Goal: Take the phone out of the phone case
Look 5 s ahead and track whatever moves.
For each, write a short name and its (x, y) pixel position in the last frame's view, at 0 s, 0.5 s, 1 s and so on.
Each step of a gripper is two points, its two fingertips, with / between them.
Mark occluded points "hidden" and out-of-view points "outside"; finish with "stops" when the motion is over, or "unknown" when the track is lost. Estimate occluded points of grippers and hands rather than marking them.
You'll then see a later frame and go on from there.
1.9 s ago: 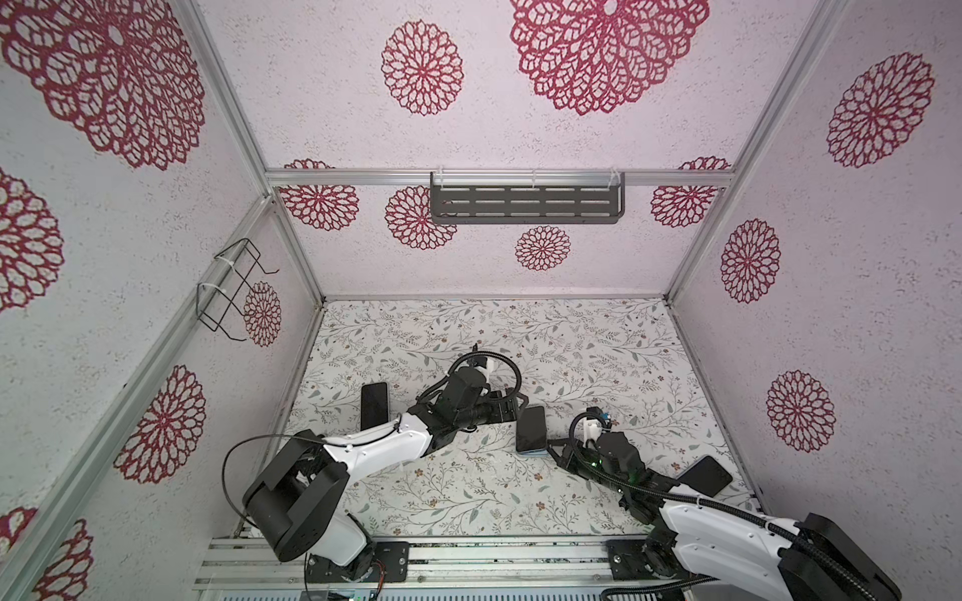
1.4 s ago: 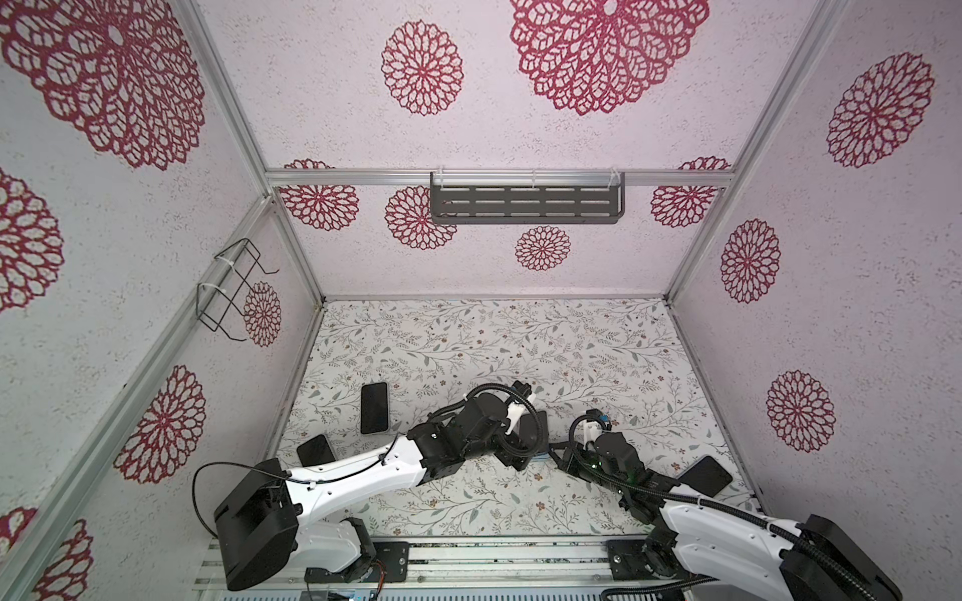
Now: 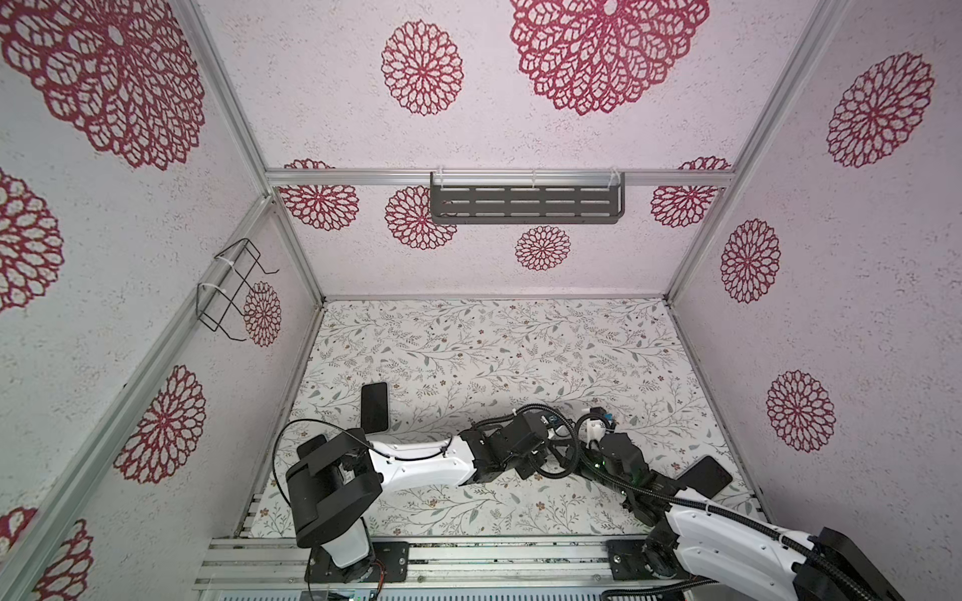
black phone: (543, 431) (546, 428) (536, 416) (504, 412) (488, 418) (492, 423) (500, 425) (502, 427) (502, 428) (497, 427) (469, 427)
light blue phone case: (541, 436) (543, 436) (542, 433) (541, 428) (538, 429) (536, 432) (535, 433) (538, 433) (544, 433) (531, 430) (499, 427)
robot's left gripper: (534, 438)/(543, 451) (534, 435)/(538, 440) (520, 425)/(524, 428) (491, 421)/(495, 423) (480, 426)/(483, 429) (494, 433)/(497, 436) (502, 440)/(504, 443) (502, 448)/(510, 458) (484, 434)/(512, 458) (428, 409)/(470, 418) (375, 410)/(419, 403)
robot's right gripper: (547, 444)/(549, 445) (550, 438)/(551, 439) (549, 439)/(549, 440) (555, 445)/(556, 446) (554, 452)/(555, 452) (551, 452)/(552, 453) (551, 453)/(552, 453) (553, 456)/(554, 456) (559, 453)/(560, 454) (551, 452)/(552, 452) (514, 444)/(515, 444)

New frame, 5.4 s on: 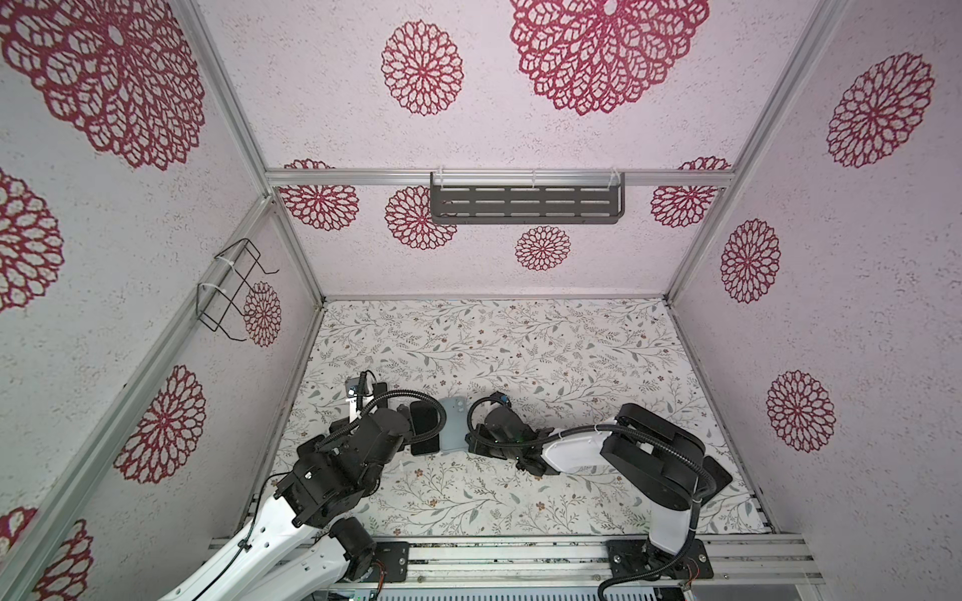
black phone: (424, 427) (410, 428) stops
light blue phone case: (454, 424) (440, 426) (433, 429) stops
robot's left gripper: (357, 419)/(403, 409) (349, 425)/(394, 412) (351, 425)/(395, 410) (356, 423)/(396, 406) (354, 418)/(391, 402) stops
robot's right gripper: (466, 438)/(468, 438) (447, 442)/(448, 442) (435, 439)/(450, 444) (461, 439)/(493, 440) (493, 443)/(526, 439) (501, 450)/(534, 444) stops

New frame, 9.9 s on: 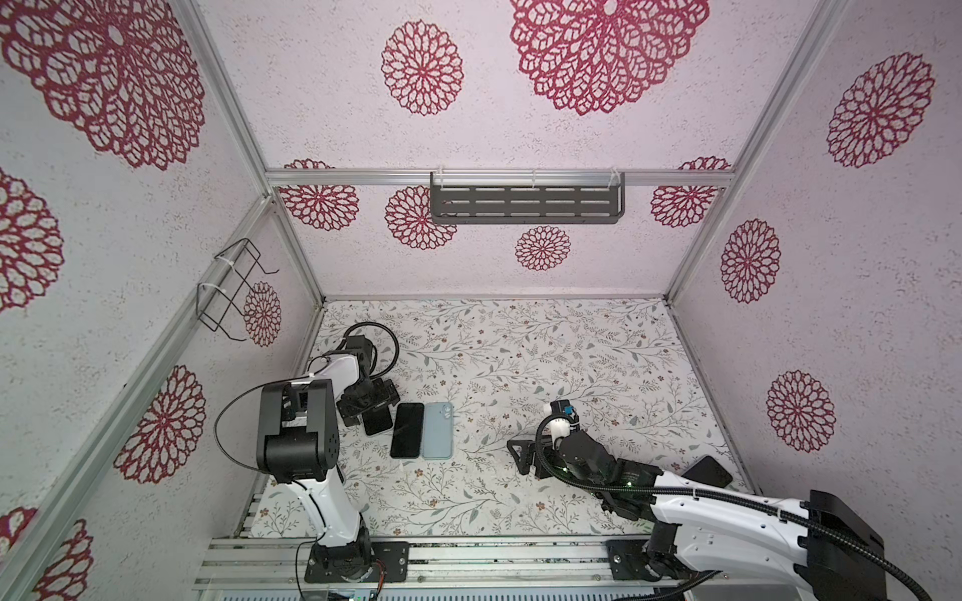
black phone in pale case: (373, 409) (373, 409) (372, 410) (371, 410) (372, 408) (378, 404) (392, 398) (409, 395) (415, 393) (437, 392) (491, 356)
robot's left gripper: (361, 423)/(394, 406) (361, 423)/(393, 407) (363, 423)/(391, 409) (362, 422)/(388, 407) (366, 421)/(389, 404) (370, 416)/(393, 399) (387, 410)/(411, 395) (404, 405)/(428, 392) (408, 403)/(431, 389) (406, 385)/(436, 369) (434, 358)/(463, 350)
robot's right gripper: (509, 443)/(540, 438) (512, 442)/(543, 437) (513, 441)/(544, 438) (487, 415)/(514, 412) (445, 394)/(462, 396) (429, 392)/(443, 395) (419, 402)/(430, 405) (417, 406)/(424, 408) (423, 407)/(425, 407) (433, 410)/(435, 411) (500, 370)/(502, 371)

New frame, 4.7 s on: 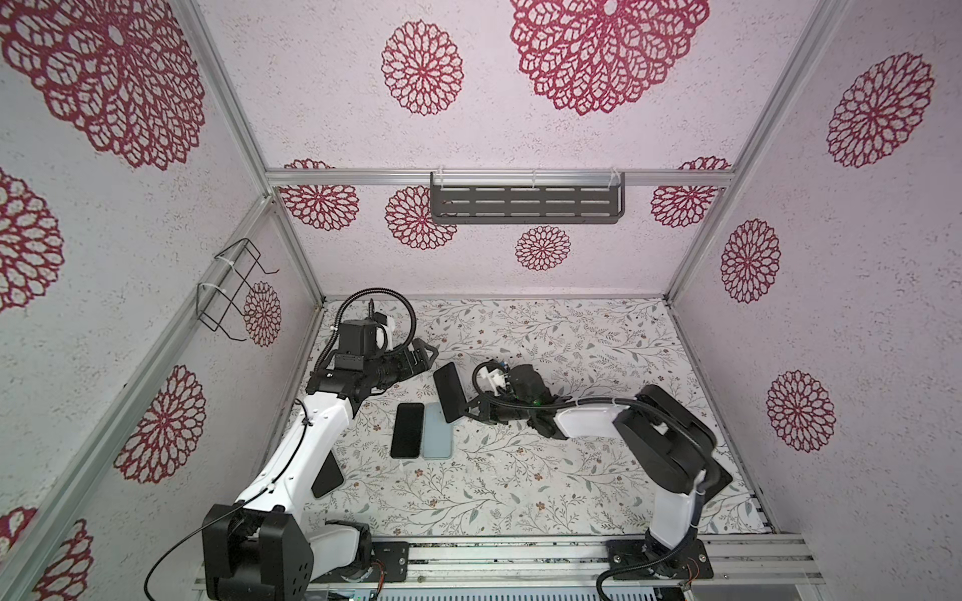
black phone in pale case: (449, 392) (522, 330) (523, 344) (522, 344) (522, 344) (522, 347) (522, 350) (521, 345) (507, 318) (508, 315) (500, 313)
robot's left gripper: (409, 367)/(438, 353) (464, 342)/(487, 339) (497, 337)/(511, 339) (508, 337)/(512, 339) (512, 340)/(515, 341) (513, 345)/(514, 345) (513, 346)/(514, 347) (510, 341)/(512, 342) (494, 320)/(497, 320) (498, 320)/(500, 319) (489, 324)/(491, 323)
robot's right gripper: (461, 408)/(463, 409) (532, 357)/(534, 357) (536, 373)/(537, 372) (535, 373)/(536, 372) (535, 372)/(535, 371) (534, 376)/(535, 375) (534, 380)/(534, 379) (533, 378)/(539, 371) (545, 371)/(549, 366) (526, 366)/(526, 360) (530, 353)/(529, 347)

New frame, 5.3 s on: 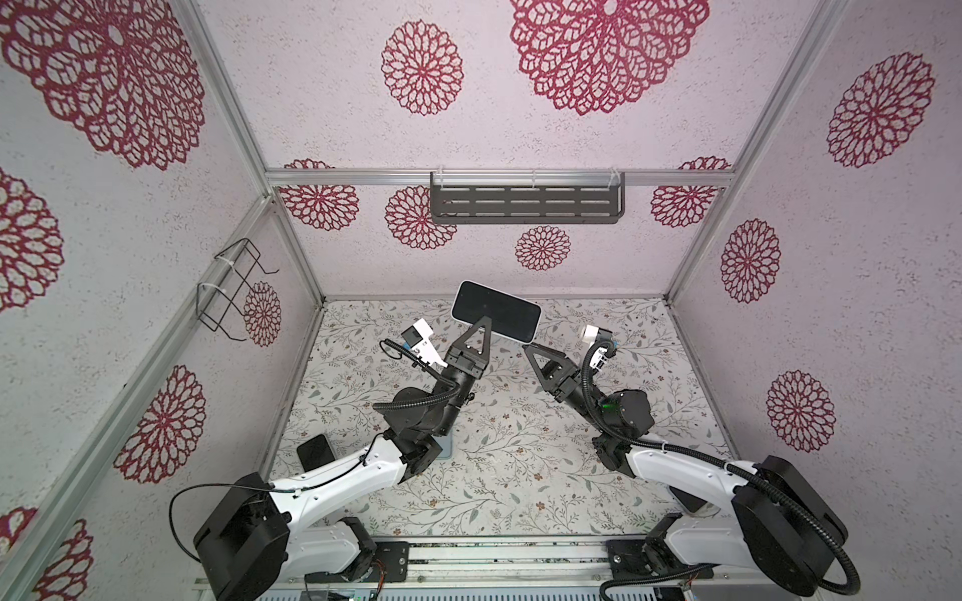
black phone in pale case: (496, 311) (501, 314) (502, 314) (511, 310) (525, 304) (535, 303) (536, 304) (534, 302) stops
robot's left gripper: (489, 321)/(489, 319) (493, 324)/(494, 322) (494, 324)/(494, 322) (503, 319)/(502, 317) (511, 310)/(510, 307) (525, 308)/(525, 304) (522, 307)/(521, 304) (521, 308)/(520, 304) (519, 306)/(519, 302) (520, 307)/(519, 303) (498, 281)/(497, 278)
robot's right gripper: (528, 347)/(526, 343) (531, 342)/(529, 338) (529, 340)/(528, 339) (532, 340)/(532, 339) (537, 338)/(537, 334) (533, 355)/(533, 343) (549, 365)/(550, 336) (549, 342)/(550, 326) (550, 336)/(550, 330) (554, 325)/(555, 324) (575, 349)/(579, 330)

